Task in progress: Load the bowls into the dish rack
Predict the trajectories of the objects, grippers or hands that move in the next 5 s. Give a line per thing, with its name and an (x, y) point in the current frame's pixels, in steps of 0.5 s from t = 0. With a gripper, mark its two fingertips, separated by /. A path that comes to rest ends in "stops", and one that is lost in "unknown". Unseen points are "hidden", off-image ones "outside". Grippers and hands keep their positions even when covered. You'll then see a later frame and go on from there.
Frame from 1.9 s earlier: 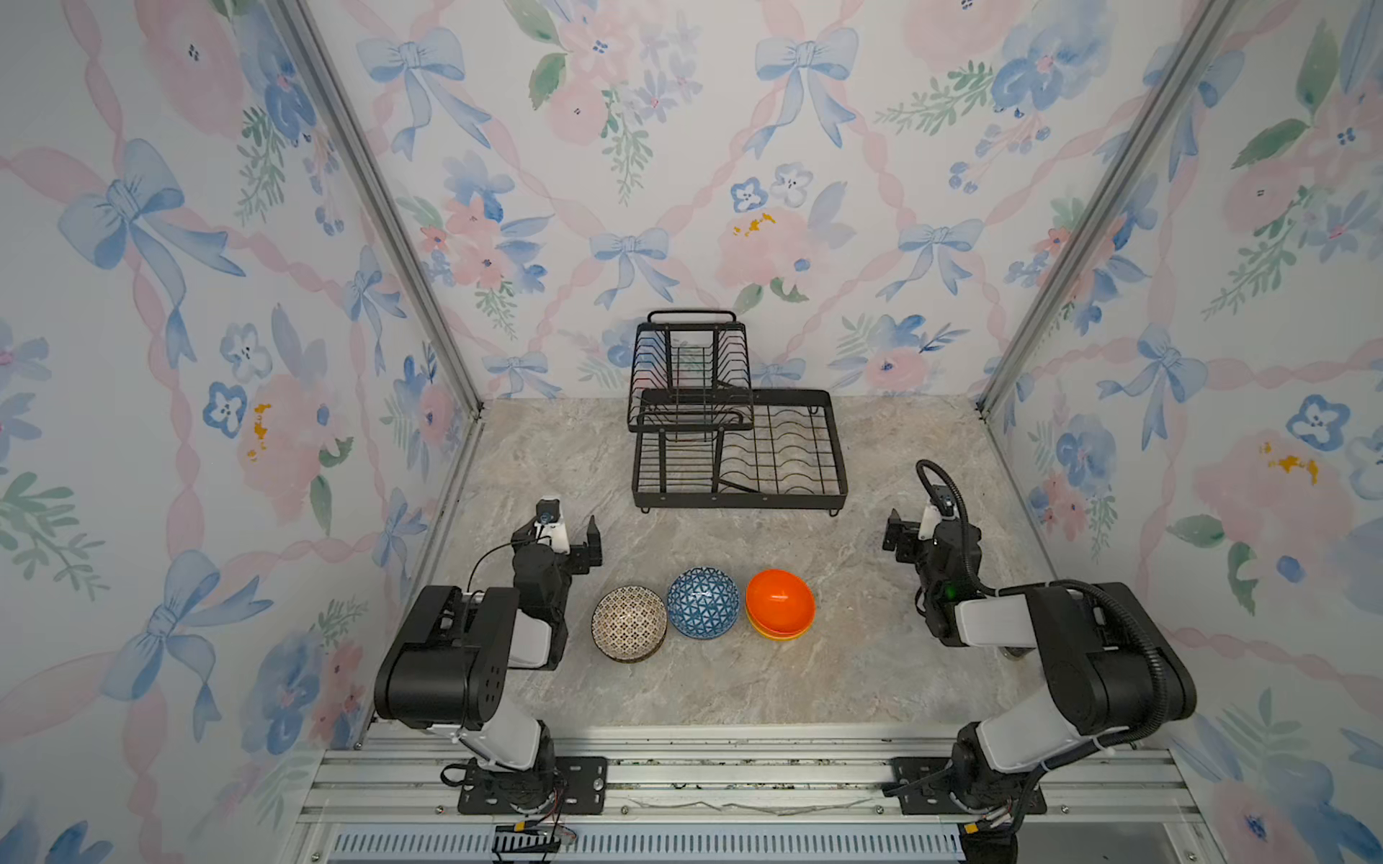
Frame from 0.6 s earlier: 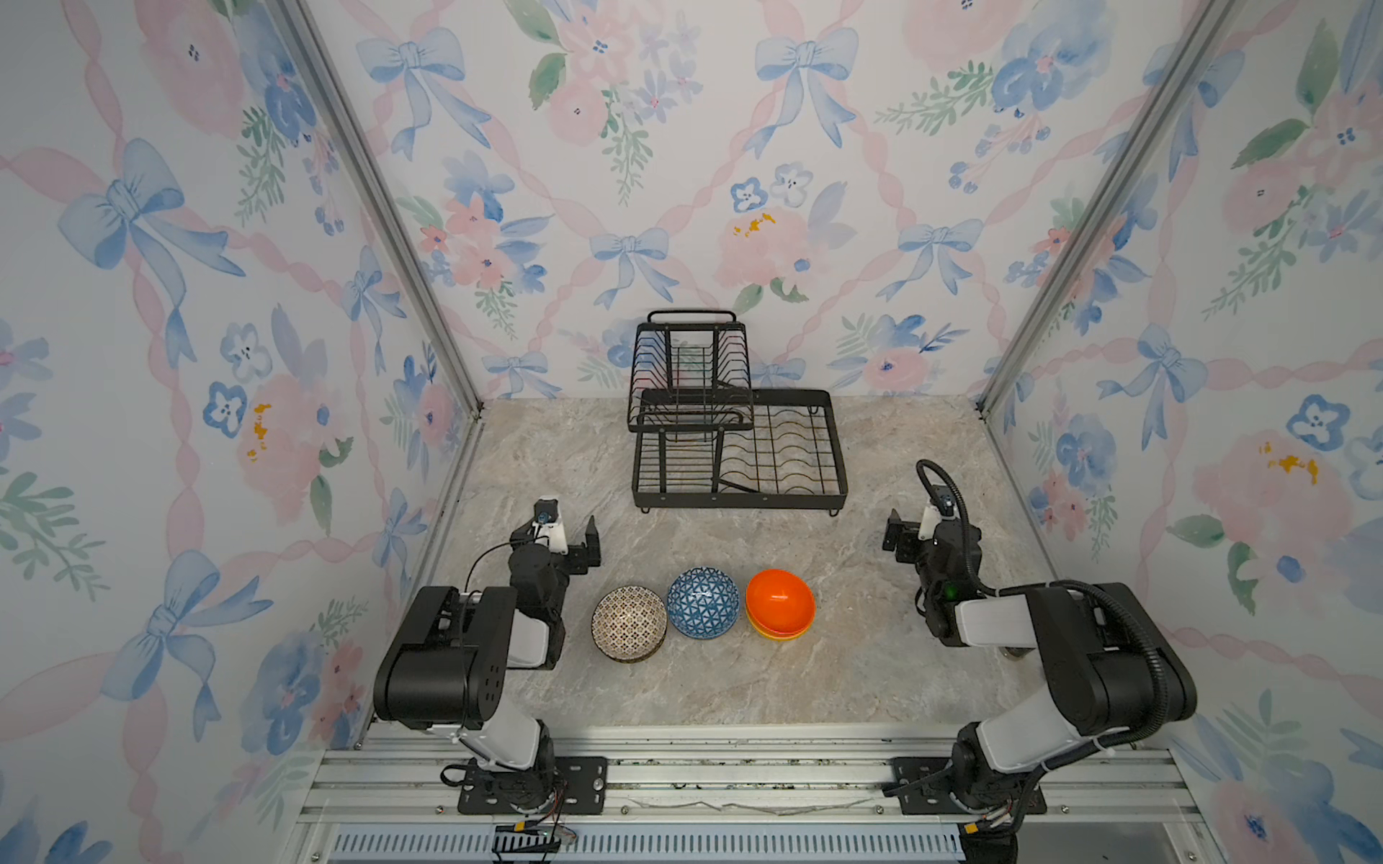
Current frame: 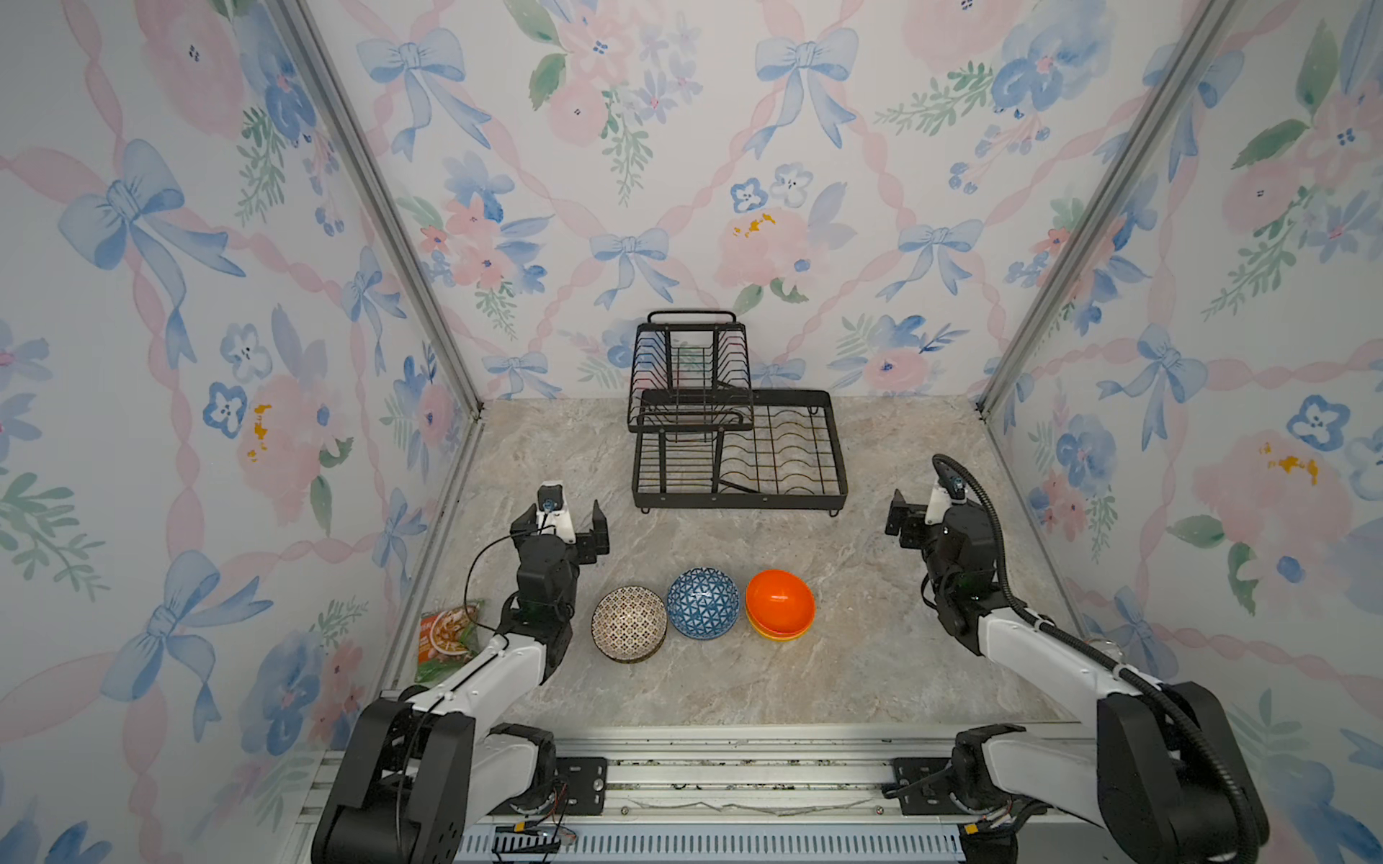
brown patterned bowl: (629, 622) (629, 622) (629, 622) (629, 622) (631, 622) (636, 620) (640, 620) (640, 616) (642, 601) (644, 578) (679, 562)
robot's left gripper: (538, 506)/(596, 504) (560, 529)/(617, 523) (575, 580)/(630, 572) (593, 611)/(639, 604) (595, 622)/(623, 618) (600, 624)/(611, 623) (605, 623)/(607, 623) (605, 618)/(607, 618) (607, 602)/(608, 602) (604, 579)/(606, 579) (638, 562)/(640, 562)
robot's right gripper: (898, 493)/(957, 497) (867, 500)/(923, 496) (851, 521)/(905, 513) (851, 526)/(904, 518) (850, 530)/(902, 521) (850, 530)/(903, 521) (851, 530)/(903, 521) (848, 531)/(900, 522) (844, 534)/(894, 524) (831, 532)/(878, 520) (780, 538)/(822, 521)

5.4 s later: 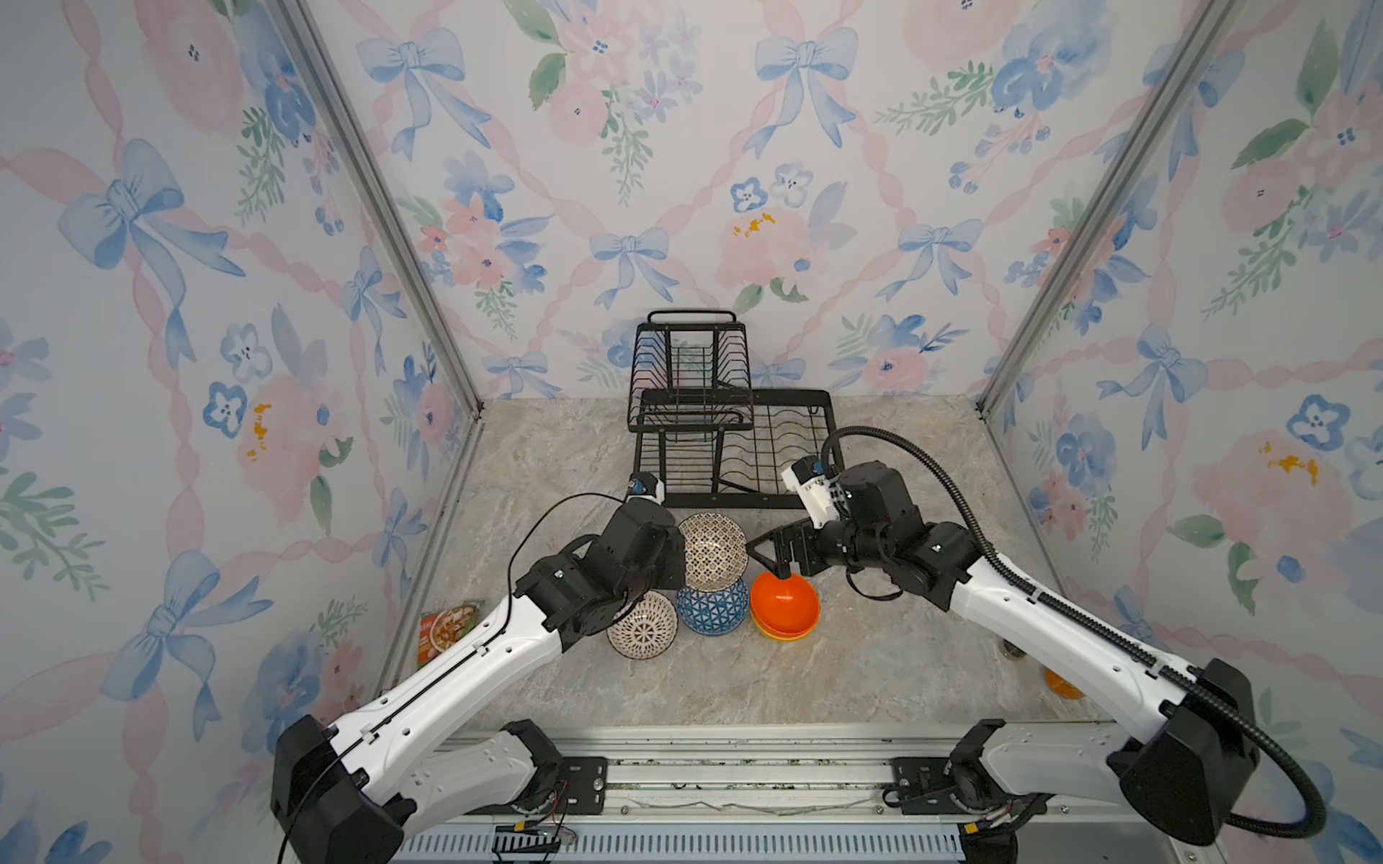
brown patterned bowl: (709, 551) (735, 536) (739, 539) (745, 541) (767, 540) (787, 520) (795, 480) (792, 451) (791, 426) (792, 409) (785, 399)
robot's left gripper: (672, 547)/(674, 547) (701, 531)/(703, 531) (707, 532)/(709, 532) (713, 533)/(715, 533) (681, 525)/(735, 535) (662, 525)/(715, 537) (659, 527)/(711, 538) stops
robot's right gripper: (748, 548)/(787, 533) (739, 541)/(775, 535) (748, 537)/(764, 536) (761, 536)/(767, 535) (780, 536)/(786, 534) (811, 489)/(816, 485) (803, 458)/(806, 453) (798, 436)/(800, 431) (804, 411)/(806, 407) (807, 392)/(809, 389) (796, 379)/(798, 376)

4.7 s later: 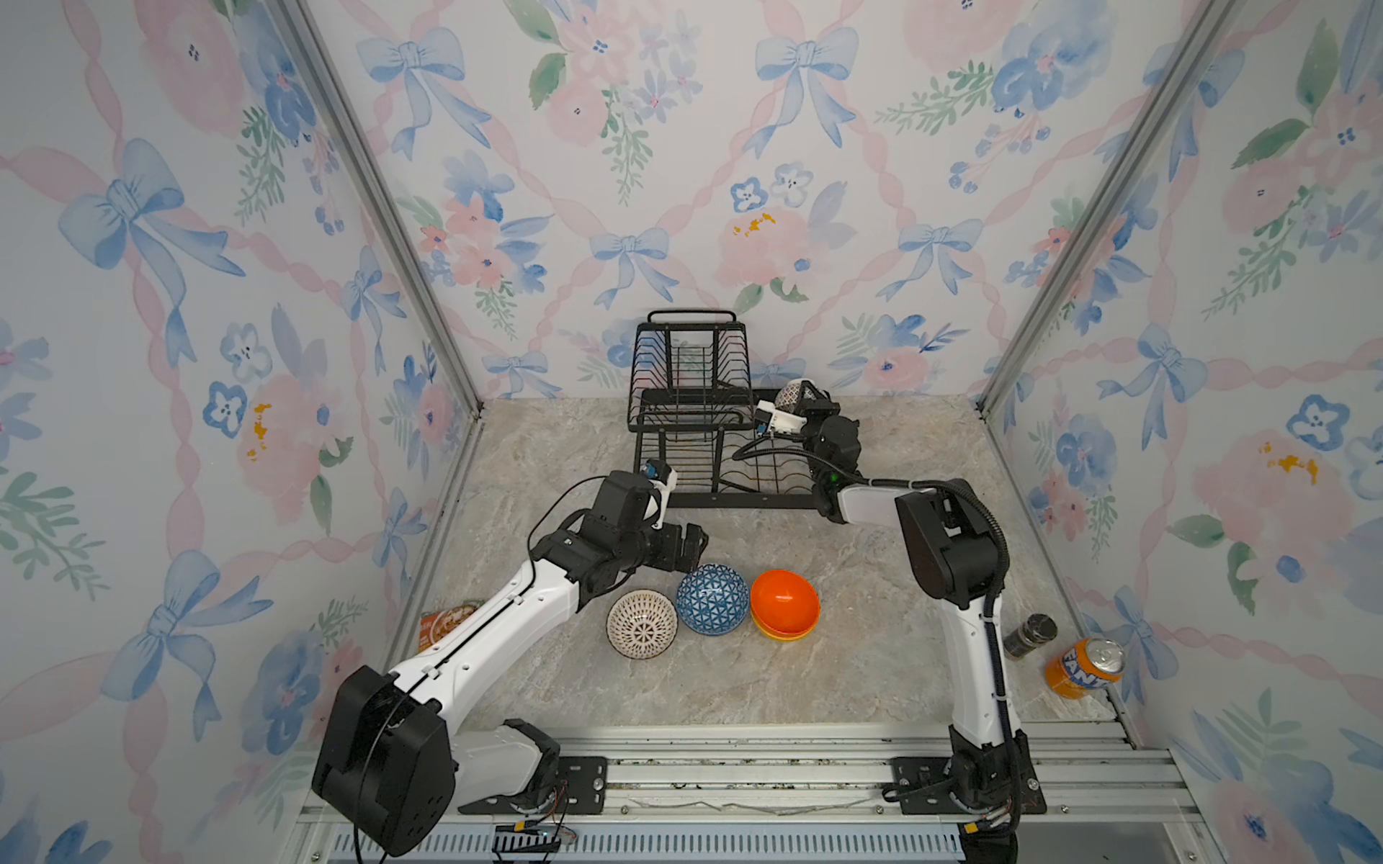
brown patterned bowl: (793, 402) (780, 397) (767, 395) (757, 399) (747, 402) (737, 406) stops
robot's left gripper: (656, 530)/(706, 541) (649, 530)/(699, 539) (643, 525)/(694, 534) (639, 486)/(691, 498) (638, 486)/(690, 498) (637, 489)/(689, 501) (636, 495)/(688, 508) stops
robot's right gripper: (806, 385)/(807, 382) (789, 381)/(790, 378) (772, 380)/(774, 376) (760, 383)/(761, 379) (752, 383)/(753, 380) (750, 383)/(752, 380) stops

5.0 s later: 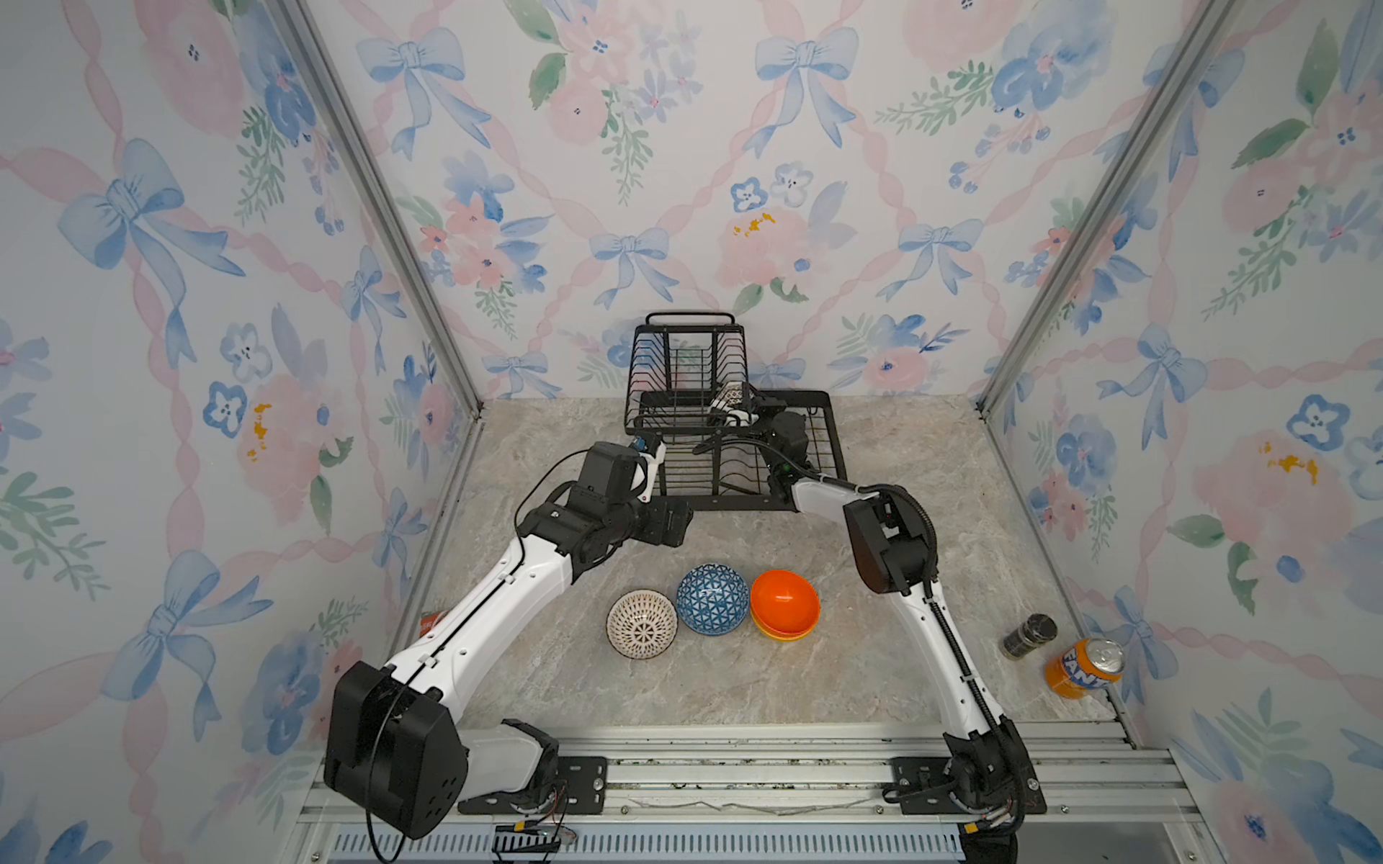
robot's left gripper: (640, 502)/(691, 514) (639, 510)/(690, 522) (639, 510)/(690, 522) (639, 510)/(690, 522) (639, 510)/(690, 523) (639, 510)/(690, 523) (638, 513)/(689, 526) (637, 512)/(688, 525) (628, 518)/(679, 530) (620, 520)/(673, 531) (630, 534)/(682, 547)
robot's right gripper: (741, 388)/(743, 385) (743, 391)/(744, 388) (740, 391)/(741, 388) (738, 392)/(740, 389) (735, 401)/(737, 395) (736, 409)/(741, 392) (740, 421)/(751, 386) (781, 418)/(796, 382) (812, 414)/(839, 379) (833, 418)/(878, 388) (831, 469)/(884, 451)

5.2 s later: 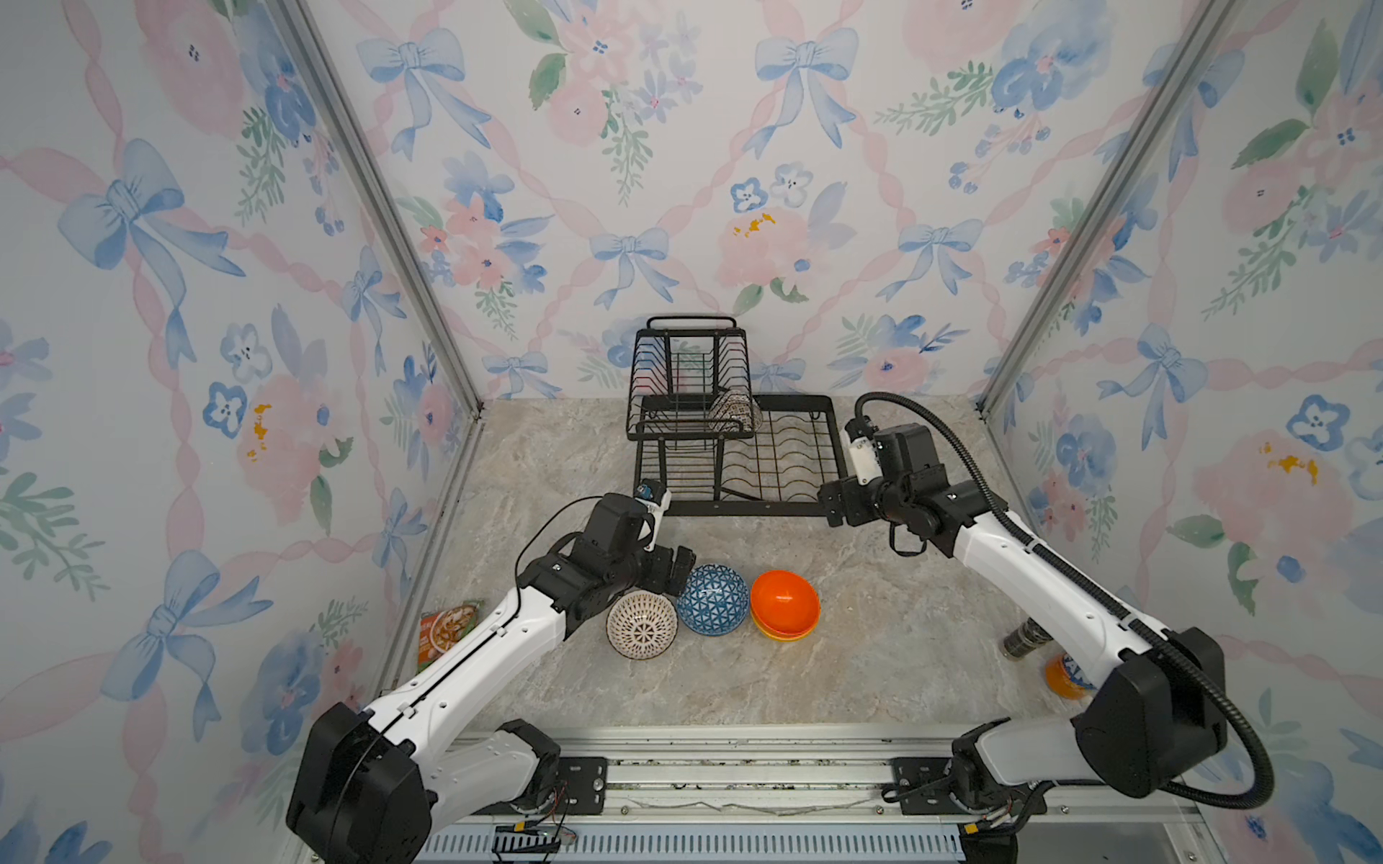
blue patterned bowl: (711, 598) (711, 598) (711, 598) (711, 598) (710, 597) (709, 596) (709, 596) (711, 587) (718, 565) (730, 541) (742, 525)
robot's left gripper: (643, 544)/(694, 560) (659, 569)/(697, 582) (668, 581)/(693, 589) (682, 585)/(685, 586) (679, 580)/(685, 582) (674, 578)/(695, 586) (682, 582)/(685, 583) (683, 579)/(685, 580) (689, 549)/(691, 550) (702, 509)/(704, 510) (716, 508)/(718, 509)
robot's right gripper: (820, 496)/(871, 481) (807, 519)/(858, 506) (805, 525)/(855, 511) (806, 525)/(856, 510) (810, 526)/(861, 512) (812, 529)/(862, 515) (813, 531)/(864, 517) (815, 530)/(865, 516) (811, 523)/(861, 509) (778, 518)/(825, 499) (756, 518)/(803, 501)

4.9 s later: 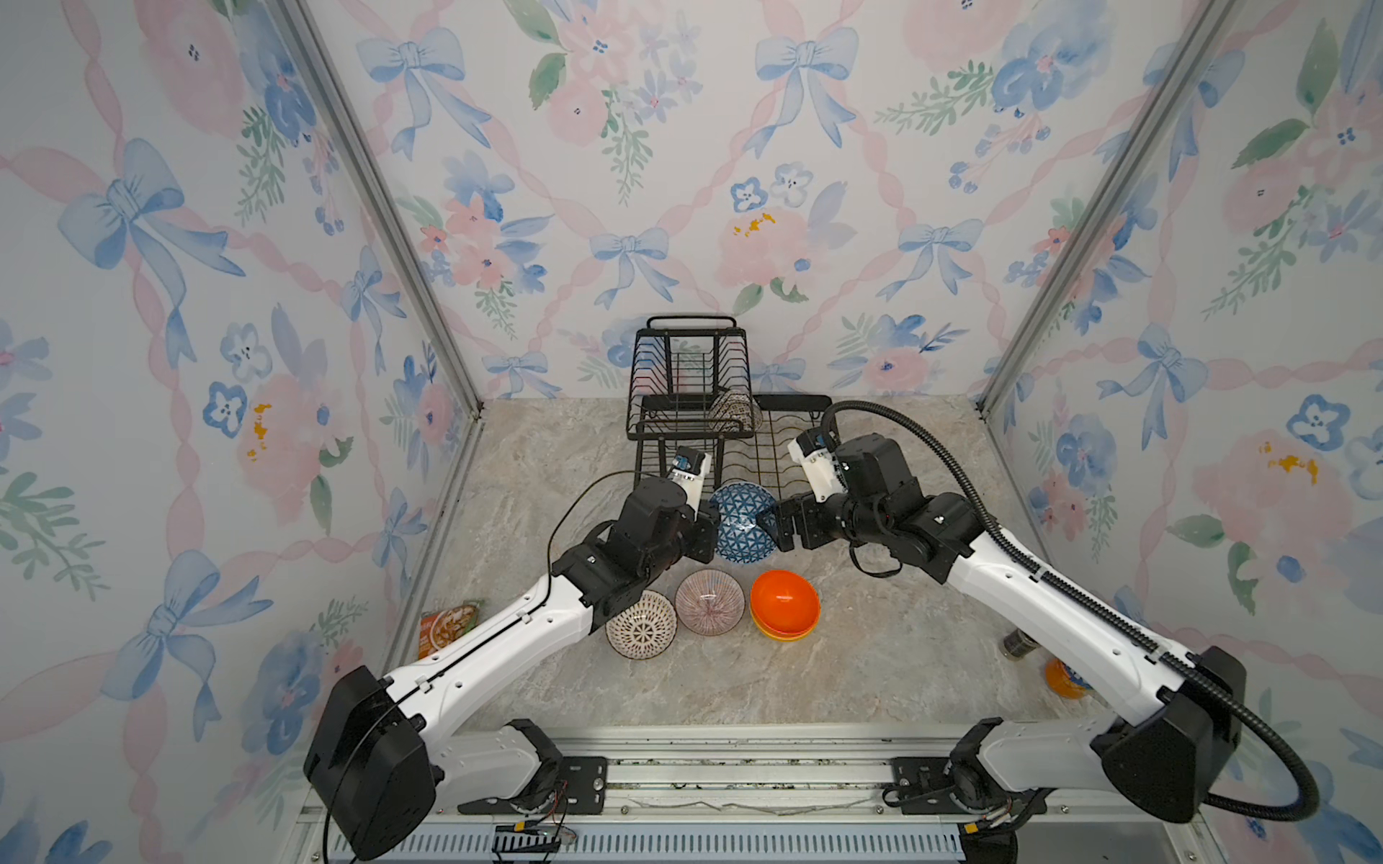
blue patterned bowl: (741, 523) (746, 527) (751, 527) (756, 527) (777, 508) (797, 470) (808, 422) (798, 406) (791, 402) stops
robot's left gripper: (714, 506)/(716, 507) (720, 511)/(722, 511) (724, 505)/(726, 506) (724, 507)/(732, 510) (692, 503)/(745, 524) (669, 497)/(722, 514) stops
robot's right gripper: (757, 519)/(805, 502) (756, 513)/(787, 504) (770, 513)/(778, 510) (776, 514)/(783, 512) (797, 493)/(803, 490) (832, 448)/(838, 444) (830, 404)/(834, 400) (825, 376)/(830, 373) (821, 377)/(825, 373) (815, 380)/(817, 376) (807, 386)/(809, 382)

